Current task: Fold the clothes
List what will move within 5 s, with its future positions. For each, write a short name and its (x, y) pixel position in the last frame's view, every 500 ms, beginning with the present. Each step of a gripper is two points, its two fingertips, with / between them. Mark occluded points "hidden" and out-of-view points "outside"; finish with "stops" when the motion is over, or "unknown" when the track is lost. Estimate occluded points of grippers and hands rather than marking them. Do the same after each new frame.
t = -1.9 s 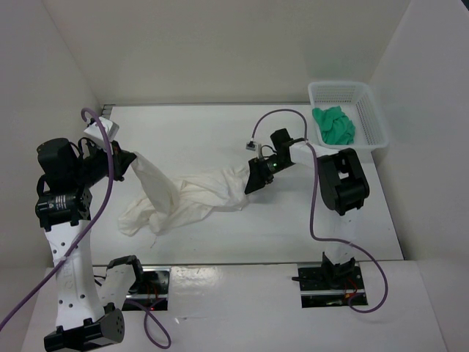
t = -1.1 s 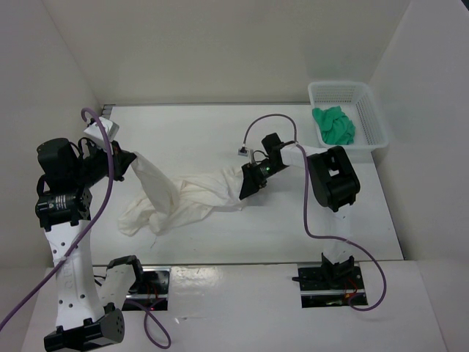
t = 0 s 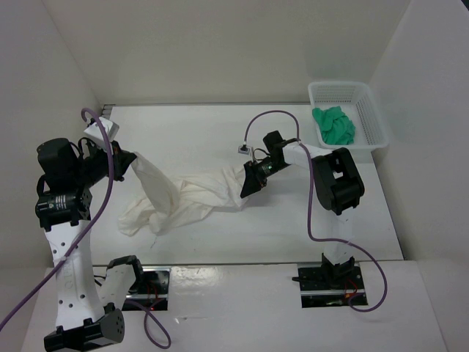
white t-shirt: (182, 196) (182, 196) (182, 196) (180, 194) (192, 172) (200, 150) (208, 143) (235, 127) (243, 125) (235, 143) (234, 122)
robot's left gripper: (135, 153)/(135, 153) (135, 153)/(135, 153) (135, 153)/(135, 153) (132, 152)/(132, 152) (103, 126)/(103, 126) (53, 100)/(53, 100) (52, 85)/(52, 85) (64, 74)/(64, 74) (51, 73)/(51, 73) (77, 60)/(77, 60) (80, 67)/(80, 67)
robot's right gripper: (240, 196)/(241, 195) (240, 198)/(241, 196) (239, 201)/(240, 200) (240, 197)/(240, 197) (295, 103)/(295, 103) (336, 79)/(336, 79) (369, 62)/(369, 62) (394, 49)/(394, 49) (425, 44)/(425, 44) (388, 33)/(388, 33) (370, 43)/(370, 43)

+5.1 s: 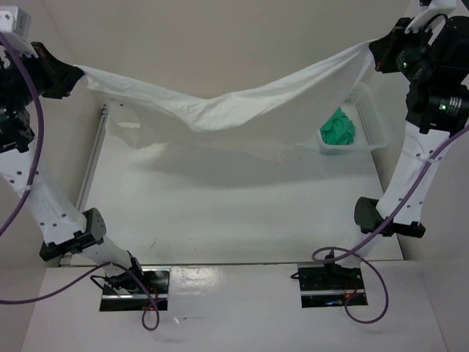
white t-shirt: (234, 112) (224, 157) (234, 193) (233, 171) (216, 131) (223, 120) (217, 161) (228, 194) (230, 198) (224, 200) (223, 195)
robot's left gripper: (81, 68)/(81, 68) (95, 107)/(95, 107) (91, 94)/(91, 94) (96, 83)/(96, 83) (98, 70)/(98, 70) (88, 58)/(88, 58) (100, 99)/(100, 99) (105, 110)/(105, 110) (110, 119)/(110, 119) (126, 155)/(126, 155) (119, 134)/(120, 134)
robot's right gripper: (372, 43)/(372, 43) (381, 85)/(381, 85) (383, 80)/(383, 80) (343, 65)/(343, 65) (320, 53)/(320, 53) (338, 26)/(338, 26) (352, 74)/(352, 74) (361, 72)/(361, 72) (310, 88)/(310, 88) (286, 124)/(286, 124) (286, 100)/(290, 99)

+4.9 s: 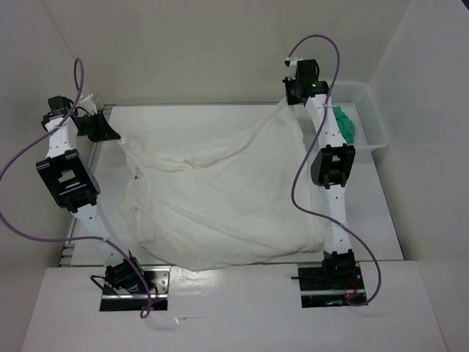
robot's left gripper: (120, 137)/(120, 137) (109, 128)/(124, 123) (72, 141)/(98, 136) (91, 167)/(113, 160) (90, 166)/(113, 160) (91, 166)/(113, 160) (91, 166)/(114, 161) (93, 166)/(116, 162) (108, 167)/(130, 166) (127, 167)/(147, 173) (137, 181)/(156, 188)
robot's right gripper: (287, 101)/(288, 101) (274, 100)/(292, 95) (194, 155)/(201, 138) (203, 169)/(208, 153) (202, 163)/(205, 156) (203, 157)/(203, 157) (214, 116)/(214, 116) (217, 110)/(233, 98) (232, 114)/(250, 103) (250, 103)/(272, 95) (262, 171)/(282, 165)

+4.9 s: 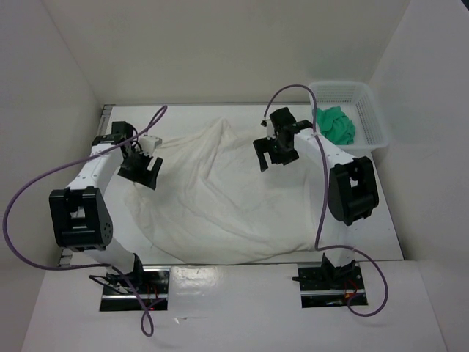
white t-shirt: (221, 193) (221, 193) (221, 190) (221, 188) (221, 187) (221, 187) (221, 187) (221, 185) (221, 180) (221, 175) (221, 173)
robot's left gripper: (136, 181)/(155, 188) (149, 185)/(166, 190) (147, 177)/(165, 180) (144, 164)/(162, 165) (141, 156)/(159, 158) (143, 180)/(161, 184) (147, 185)/(165, 189) (147, 185)/(166, 188) (146, 180)/(166, 182) (145, 169)/(164, 170) (140, 156)/(160, 158)
robot's right gripper: (262, 170)/(282, 164) (262, 176)/(283, 172) (261, 169)/(281, 164) (262, 141)/(281, 138) (258, 132)/(278, 129) (263, 168)/(285, 162) (271, 190)/(292, 183) (271, 186)/(292, 181) (270, 176)/(290, 172) (264, 163)/(285, 159) (263, 160)/(283, 155)

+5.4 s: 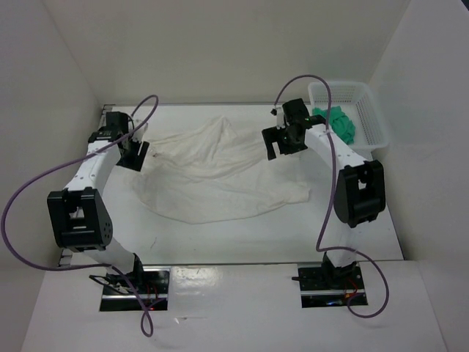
robot's left gripper: (120, 164)/(138, 169) (127, 177)/(139, 182) (126, 179)/(134, 181) (129, 179)/(133, 180) (129, 177)/(129, 177) (121, 151)/(121, 151) (106, 180)/(106, 180) (111, 197)/(111, 197) (109, 198)/(116, 197) (112, 195)/(118, 194) (114, 187)/(114, 187)
robot's right gripper: (270, 159)/(290, 153) (276, 169)/(296, 163) (276, 168)/(297, 162) (276, 168)/(296, 162) (277, 167)/(298, 160) (278, 167)/(299, 160) (278, 167)/(298, 160) (277, 167)/(297, 160) (275, 167)/(295, 161) stops

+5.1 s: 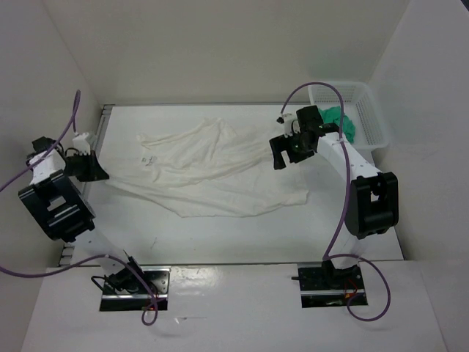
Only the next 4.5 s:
white t-shirt: (217, 169) (207, 172) (205, 172) (205, 172) (204, 170) stops
robot's left gripper: (108, 176)/(108, 176) (98, 152)/(98, 152) (106, 165)/(106, 165) (109, 172)/(109, 172) (111, 171)/(111, 171) stops
robot's right gripper: (275, 167)/(294, 160) (287, 195)/(304, 183) (277, 216)/(288, 197) (271, 224)/(279, 204) (274, 213)/(275, 211) (287, 172)/(299, 160) (280, 176)/(294, 164) (276, 184)/(287, 178) (281, 181)/(290, 177) (282, 175)/(289, 172)

